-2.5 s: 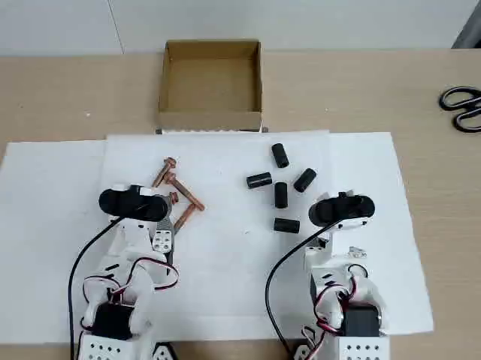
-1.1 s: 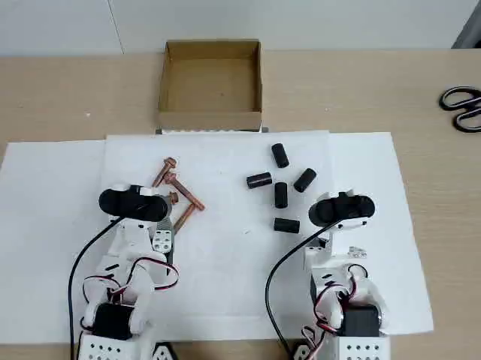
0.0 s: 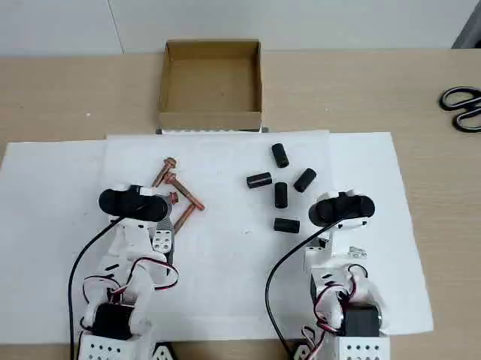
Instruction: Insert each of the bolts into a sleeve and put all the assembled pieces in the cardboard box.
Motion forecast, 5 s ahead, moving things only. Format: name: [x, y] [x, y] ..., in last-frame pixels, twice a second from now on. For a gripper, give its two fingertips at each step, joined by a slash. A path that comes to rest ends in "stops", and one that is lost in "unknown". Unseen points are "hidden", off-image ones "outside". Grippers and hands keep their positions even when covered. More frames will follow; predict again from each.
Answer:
left gripper: [159, 196]/[165, 197] [163, 197]/[169, 198] [166, 197]/[172, 199] [151, 191]/[158, 193] [152, 177]/[162, 179] [156, 186]/[167, 190] [161, 191]/[171, 195] [162, 191]/[172, 196] [162, 191]/[172, 196] [160, 190]/[177, 202] [160, 190]/[174, 199]
right gripper: [328, 194]/[322, 196] [330, 193]/[324, 195] [331, 191]/[325, 193] [364, 211]/[356, 211] [359, 185]/[352, 182] [337, 190]/[330, 192] [310, 198]/[307, 205] [294, 209]/[295, 224] [289, 219]/[294, 245] [288, 214]/[292, 239] [287, 215]/[290, 236]

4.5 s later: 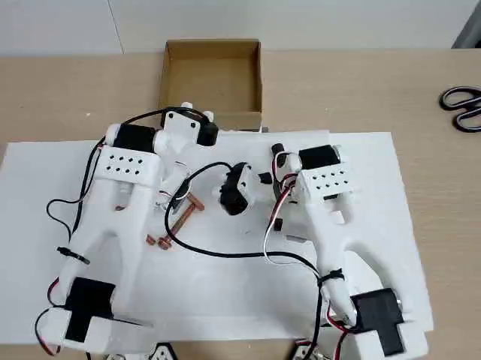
left gripper: [160, 190]/[177, 202] [160, 190]/[174, 199] [160, 190]/[172, 197] [160, 192]/[176, 202] [159, 195]/[176, 206] [152, 187]/[169, 196] [145, 179]/[163, 186] [142, 176]/[160, 183] [138, 174]/[156, 179] [141, 170]/[159, 176] [149, 166]/[166, 172]
right gripper: [288, 214]/[292, 239] [287, 215]/[290, 236] [286, 217]/[288, 233] [286, 216]/[287, 230] [285, 206]/[286, 220] [310, 198]/[310, 213] [336, 203]/[334, 217] [350, 212]/[347, 225] [364, 221]/[359, 234] [369, 225]/[363, 239] [368, 227]/[362, 241]

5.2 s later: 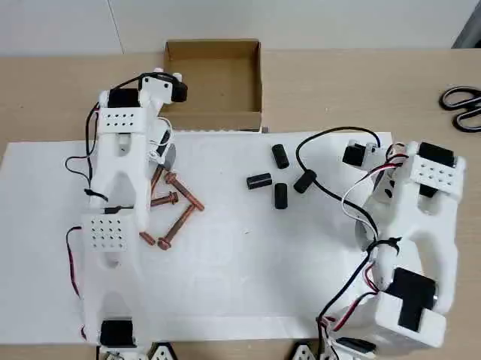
copper bolt: [159, 179] [159, 179] [160, 179] [178, 161] [178, 164] [180, 171] [188, 175] [195, 179] [210, 186] [218, 194] [224, 202]
black sleeve: hidden hidden hidden hidden [345, 184] [320, 194] [277, 209] [235, 225] [231, 224] [234, 222] [238, 219]
left gripper: [152, 165]/[168, 171] [157, 166]/[170, 171] [161, 166]/[171, 171] [177, 149]/[186, 152] [173, 150]/[183, 151] [171, 155]/[182, 155] [174, 159]/[185, 157] [176, 163]/[189, 158] [191, 168]/[205, 163] [201, 176]/[216, 171] [210, 184]/[225, 180]
right gripper: [368, 228]/[362, 241] [368, 228]/[362, 241] [368, 228]/[362, 241] [366, 215]/[360, 228] [357, 195]/[345, 204] [327, 195]/[313, 203] [284, 208]/[271, 217] [240, 220]/[229, 231] [237, 220]/[225, 231] [239, 217]/[228, 229] [243, 214]/[232, 226]

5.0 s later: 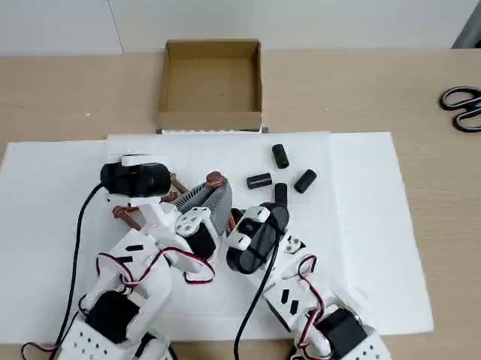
copper bolt: [224, 202] [215, 195] [215, 198] [218, 205] [223, 218] [228, 223] [234, 226] [236, 228] [234, 228] [248, 220] [286, 198]
black sleeve: [238, 219] [234, 224] [228, 228] [228, 229] [231, 228] [234, 227] [236, 228] [236, 228] [234, 229] [248, 221] [286, 199]
left gripper: [210, 184]/[225, 180] [200, 175]/[215, 170] [200, 178]/[215, 173] [203, 185]/[218, 180] [209, 203]/[225, 201] [212, 209]/[231, 212] [214, 212]/[237, 222] [219, 209]/[240, 227] [218, 198]/[230, 214] [190, 194]/[196, 196] [147, 198]/[155, 199]
right gripper: [243, 214]/[232, 226] [239, 219]/[228, 231] [234, 223]/[222, 235] [234, 224]/[222, 236] [237, 222]/[226, 234] [240, 222]/[228, 234] [242, 223]/[230, 234] [242, 223]/[230, 234] [240, 223]/[228, 235] [254, 216]/[241, 225] [292, 195]/[276, 198]

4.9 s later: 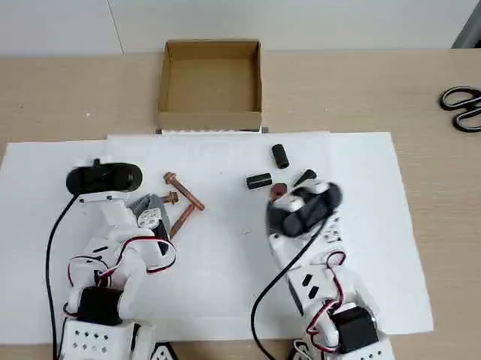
copper bolt: [279, 204] [303, 169] [302, 113] [272, 54] [245, 55] [240, 78] hidden hidden hidden [251, 93] [251, 93]
black sleeve: [279, 205] [303, 170] [302, 114] [272, 54] [245, 55] [240, 79] hidden hidden hidden [251, 94] [251, 94]
right gripper: [285, 201]/[270, 205] [309, 166]/[292, 167] [308, 111]/[291, 112] [279, 54]/[262, 56] [252, 55]/[237, 58] [248, 74]/[233, 79] [251, 69]/[234, 74] [257, 93]/[242, 100] [263, 131]/[251, 139] [276, 152]/[266, 162] [275, 152]/[267, 161]

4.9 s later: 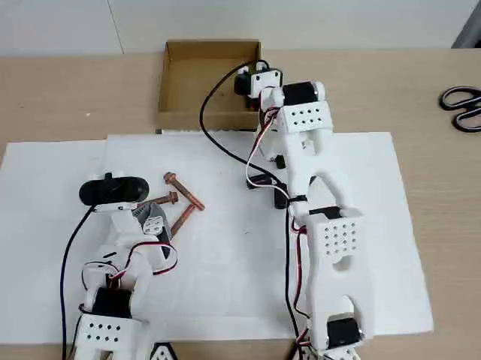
black sleeve: [280, 157] [283, 157] [294, 158] [310, 165] [326, 173] [337, 185] [340, 203] hidden hidden hidden hidden
black sleeve: [304, 180] [304, 180] hidden hidden [324, 205] [326, 207] [327, 209] hidden hidden hidden hidden
left gripper: [148, 202]/[155, 202] [148, 202]/[155, 202] [147, 196]/[156, 195] [145, 181]/[157, 176] [144, 166]/[159, 158] [145, 165]/[163, 153] [152, 178]/[173, 166] [157, 183]/[179, 170] [163, 188]/[186, 174] [160, 190]/[181, 178] [162, 192]/[183, 182]
right gripper: [275, 150]/[267, 160] [279, 155]/[270, 163] [292, 155]/[282, 163] [309, 158]/[299, 168] [325, 161]/[317, 173] [334, 170]/[327, 184] [337, 188]/[329, 202] [337, 197]/[327, 209] [337, 205]/[325, 215] stops

